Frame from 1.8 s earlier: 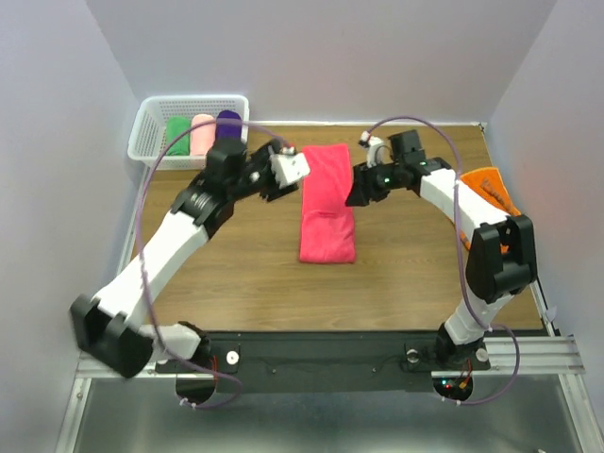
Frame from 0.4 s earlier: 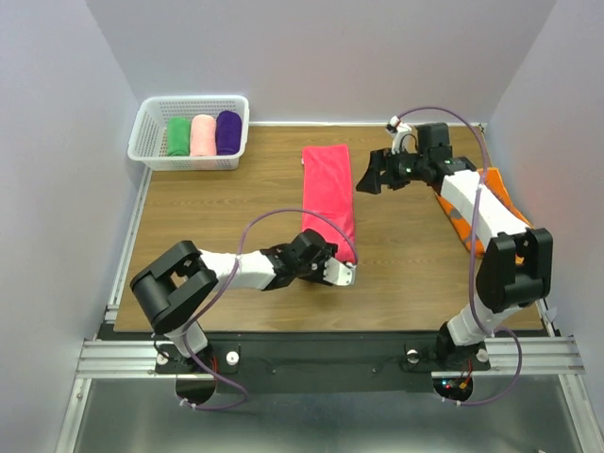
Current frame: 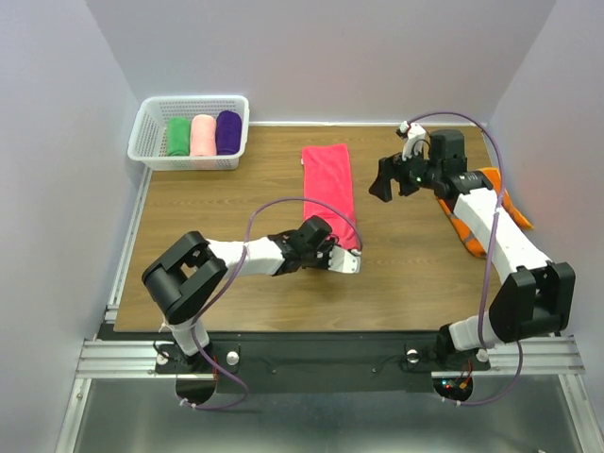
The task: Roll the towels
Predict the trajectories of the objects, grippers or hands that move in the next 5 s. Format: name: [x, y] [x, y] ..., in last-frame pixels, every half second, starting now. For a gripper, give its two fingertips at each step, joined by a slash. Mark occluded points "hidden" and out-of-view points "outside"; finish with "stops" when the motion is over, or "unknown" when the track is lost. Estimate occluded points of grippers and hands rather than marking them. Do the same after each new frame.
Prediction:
hot pink towel: [329, 202] [330, 216] [330, 224] [329, 223] [329, 223] [329, 222] [328, 220] stops
robot's left gripper: [323, 252]/[323, 253] [321, 281]/[321, 282] [328, 270]/[328, 271] [326, 271]/[326, 271] [326, 270]/[326, 271] [325, 269]/[326, 271] [306, 235]/[308, 246] [267, 211]/[276, 233] [318, 248]/[317, 276] [326, 247]/[324, 272] [329, 250]/[328, 265]
robot's right gripper: [370, 189]/[394, 177] [382, 200]/[406, 180] [392, 237]/[407, 208] [369, 275]/[376, 245] [339, 283]/[340, 252] [342, 272]/[342, 267] [339, 262]/[339, 262] stops

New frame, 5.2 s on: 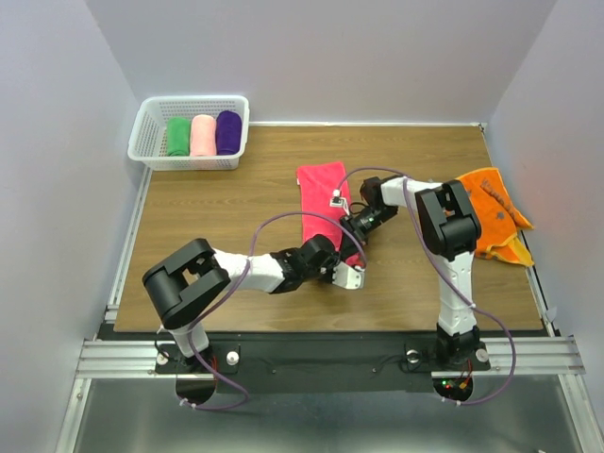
robot's left gripper: [329, 257]/[329, 263] [330, 271]/[330, 273] [333, 262]/[332, 265] [332, 260]/[332, 263] [332, 260]/[332, 263] [326, 255]/[325, 260] [271, 198]/[275, 209] [258, 204]/[268, 231] [309, 240]/[307, 269] [321, 240]/[317, 263] [320, 257]/[319, 264]
robot's right gripper: [339, 261]/[340, 261] [360, 202]/[368, 195] [388, 212]/[400, 192] [355, 279]/[359, 246] [343, 272]/[344, 242] [336, 259]/[336, 253] [334, 268]/[334, 263] [330, 259]/[330, 257] [331, 258]/[331, 258] [331, 258]/[332, 258] [329, 235]/[335, 234]

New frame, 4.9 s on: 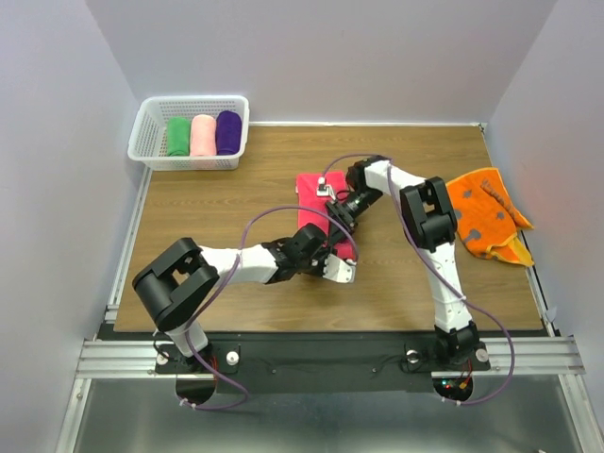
hot pink towel: [325, 217] [323, 214] [322, 211] [321, 211] [321, 211] [321, 212] [321, 219] [321, 226] [322, 228] stops
robot's left gripper: [320, 254]/[318, 261] [320, 248]/[319, 254] [319, 243]/[319, 248] [319, 243]/[319, 247] [319, 242]/[319, 247] [292, 219]/[294, 229] [224, 173]/[241, 199] [289, 231]/[295, 264] [315, 245]/[312, 274] [320, 256]/[318, 267] [321, 259]/[320, 270]
robot's right gripper: [328, 247]/[332, 248] [365, 191]/[376, 183] [354, 239]/[363, 209] [330, 257]/[333, 226] [325, 247]/[327, 232] [321, 247]/[321, 242] [322, 258]/[322, 254] [324, 259]/[324, 258] [326, 265]/[326, 264] [327, 265]/[328, 264] [353, 184]/[364, 174]

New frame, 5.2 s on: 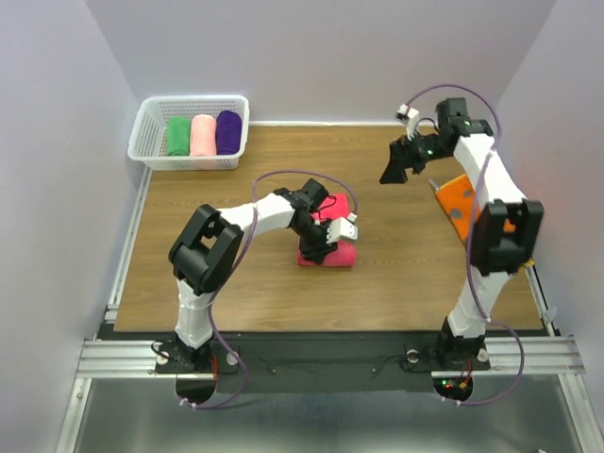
robot's left gripper: [322, 255]/[321, 264] [322, 252]/[322, 257] [322, 251]/[322, 256] [320, 249]/[320, 257] [265, 192]/[270, 205] [278, 218]/[285, 245] [306, 234]/[304, 260] [312, 238]/[308, 261] [322, 238]/[317, 263] [315, 243]/[312, 266] [318, 249]/[316, 259]
robot's right gripper: [378, 182]/[392, 169] [350, 253]/[356, 224] [335, 269]/[338, 239] [331, 252]/[331, 249] [327, 252]/[327, 249] [320, 250]/[320, 247] [322, 260]/[322, 259] [323, 261]/[323, 260] [323, 261]/[324, 260] [324, 261]/[325, 260] [328, 231]/[332, 225]

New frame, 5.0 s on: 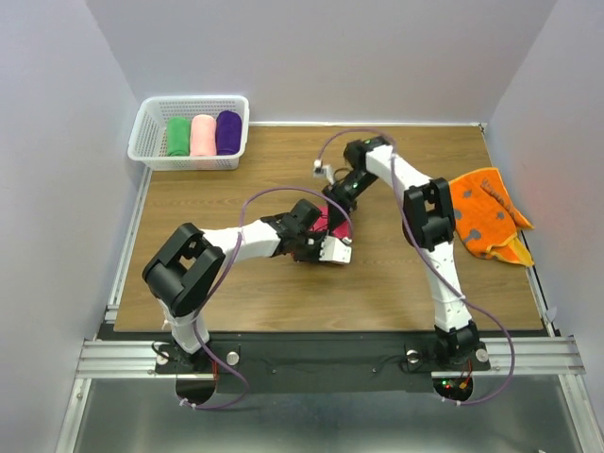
robot's left gripper: [318, 249]/[316, 259] [321, 249]/[319, 257] [321, 247]/[321, 252] [321, 247]/[321, 252] [321, 246]/[320, 253] [275, 211]/[278, 221] [241, 195]/[252, 218] [293, 230]/[292, 257] [310, 236]/[305, 258] [311, 244]/[309, 254] [312, 236]/[311, 244]
robot's right gripper: [329, 231]/[332, 225] [383, 188]/[394, 177] [358, 258]/[364, 226] [327, 262]/[330, 230] [329, 247]/[330, 238] [325, 250]/[326, 241] [320, 244]/[320, 239] [319, 249]/[320, 248] [321, 253]/[322, 253] [330, 226]/[334, 222] [371, 196]/[381, 181]

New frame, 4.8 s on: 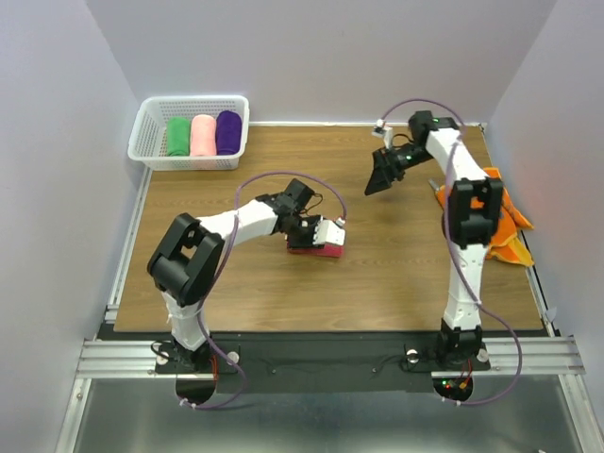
hot pink towel: [315, 240] [314, 236] [312, 233] [307, 231] [302, 229] [304, 227] [306, 228] [306, 233] [306, 239] [294, 232] [276, 216]
robot's left gripper: [312, 240]/[310, 250] [312, 234]/[311, 241] [311, 234]/[311, 240] [311, 233]/[310, 239] [298, 223]/[299, 235] [242, 189]/[253, 214] [286, 222]/[288, 253] [303, 220]/[301, 250] [310, 231]/[305, 259] [311, 242]/[308, 254] [283, 235]/[288, 245]
robot's right gripper: [363, 194]/[372, 188] [359, 218]/[371, 195] [334, 247]/[338, 216] [326, 251]/[327, 221] [320, 239]/[320, 231] [318, 236]/[319, 229] [319, 236]/[319, 231] [320, 247]/[320, 244] [321, 249]/[321, 247] [320, 252]/[320, 250] [348, 205]/[352, 200]

